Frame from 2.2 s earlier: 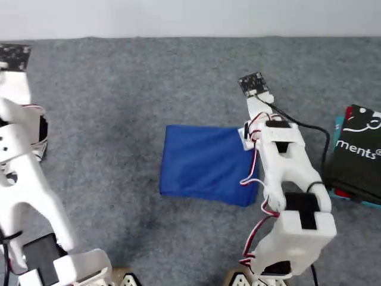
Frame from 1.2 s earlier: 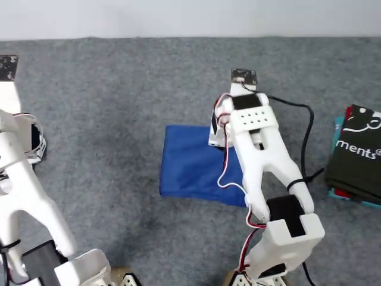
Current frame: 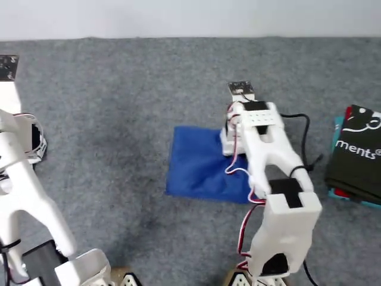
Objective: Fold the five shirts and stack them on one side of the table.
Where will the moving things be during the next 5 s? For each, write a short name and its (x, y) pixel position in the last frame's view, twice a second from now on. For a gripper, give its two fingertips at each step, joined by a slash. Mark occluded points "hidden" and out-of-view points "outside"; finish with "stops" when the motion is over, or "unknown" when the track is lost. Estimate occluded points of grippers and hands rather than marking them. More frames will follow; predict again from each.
blue folded shirt: (218, 165) (230, 157) (241, 149) (248, 144) (248, 144) (250, 143) (259, 145) (310, 138) (362, 135) (374, 154) (374, 159)
right gripper: (237, 156)/(249, 155) (246, 148)/(259, 146) (255, 140)/(270, 137) (256, 136)/(273, 137) (245, 140)/(266, 150) (247, 143)/(260, 151) (262, 144)/(268, 147) (311, 141)/(317, 143) (358, 138)/(364, 139) outside outside

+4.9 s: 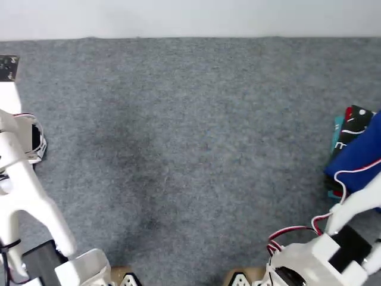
left gripper: (4, 162)/(20, 161) (4, 162)/(20, 161) (4, 162)/(20, 161) (4, 162)/(20, 161) (4, 162)/(20, 161) (4, 162)/(20, 161) (5, 165)/(21, 163) (6, 168)/(22, 167) (7, 169)/(23, 168) (5, 168)/(23, 169) (2, 166)/(23, 170)
right gripper: outside outside outside outside outside outside outside (316, 161)/(323, 163) (328, 164)/(335, 167) (331, 169)/(339, 170) (323, 172)/(330, 172)

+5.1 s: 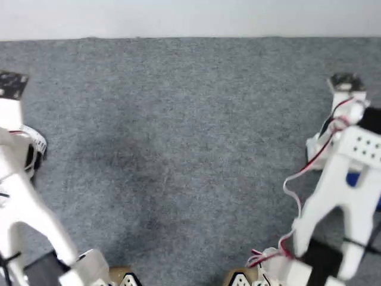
white shirt with black print: (13, 156) (13, 156) (13, 156) (12, 158) (40, 164) (41, 169) (42, 172) (42, 172) (61, 171) (140, 164) (140, 173)
left gripper: (1, 166)/(23, 170) (2, 168)/(18, 175) (8, 169)/(14, 173) (15, 149)/(21, 151) (58, 141)/(79, 149) (32, 156)/(56, 165) (19, 172)/(44, 181) (38, 169)/(53, 174) (72, 160)/(78, 163) (131, 153)/(140, 160) (104, 155)/(127, 168)
right gripper: (321, 173)/(329, 173) (309, 199)/(316, 199) (307, 201)/(314, 201) (307, 201)/(314, 201) (307, 201)/(314, 201) (302, 208)/(309, 208) (300, 211)/(307, 211) (301, 211)/(308, 211) (302, 212)/(309, 212) (299, 214)/(306, 214) (289, 213)/(297, 212)

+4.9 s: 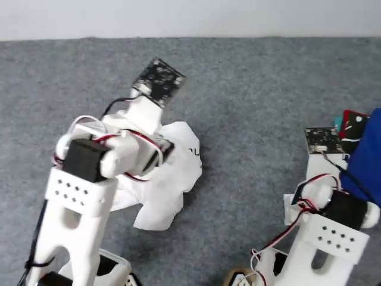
white shirt with black print: (140, 173) (140, 173) (140, 173) (140, 174) (146, 173) (164, 166) (182, 159) (182, 160) (182, 160) (182, 160) (176, 152)
left gripper: (122, 152)/(146, 167) (33, 168)/(52, 173) (0, 194)/(13, 191) (0, 197)/(9, 194) (0, 198)/(11, 195) stops
right gripper: (298, 214)/(305, 214) (253, 209)/(265, 204) (195, 182)/(213, 172) (169, 195)/(187, 185) (195, 175)/(202, 171) (233, 144)/(239, 140) (258, 129)/(267, 123) (247, 141)/(261, 133) (215, 174)/(228, 165) (184, 207)/(195, 196) (177, 185)/(186, 176)

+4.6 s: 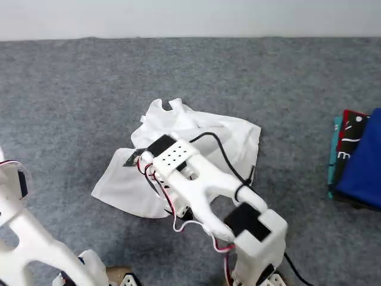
white shirt with black print: (182, 160) (175, 149) (169, 139) (168, 131) (192, 132) (206, 139) (215, 146) stops
left gripper: (0, 199)/(13, 195) (0, 199)/(14, 195) (0, 199)/(14, 195) (5, 201)/(19, 198) (32, 210)/(45, 209) (39, 214)/(52, 214) stops
right gripper: (177, 213)/(188, 203) (176, 178)/(185, 170) (175, 143)/(182, 137) (185, 113)/(190, 109) (237, 104)/(242, 100) (262, 108)/(272, 102) (269, 120)/(284, 112) (228, 159)/(243, 147) (197, 193)/(209, 180) (192, 195)/(201, 184) (195, 192)/(201, 185)

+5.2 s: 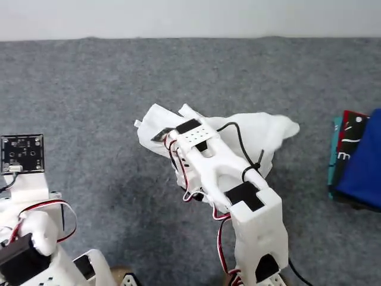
white shirt with black print: (215, 147) (218, 147) (239, 153) (242, 162) (242, 169) stops
left gripper: (39, 216)/(52, 216) (39, 216)/(52, 216) (39, 216)/(52, 216) (47, 205)/(63, 207) (77, 182)/(92, 191) (123, 169)/(134, 184) (154, 168)/(162, 185) (165, 173)/(170, 189) (171, 179)/(174, 192) (172, 183)/(175, 192) (174, 188)/(175, 194)
right gripper: (197, 191)/(201, 187) (213, 179)/(217, 174) (285, 206)/(289, 201) (292, 215)/(297, 211) (289, 225)/(294, 221) (286, 229)/(291, 225) stops

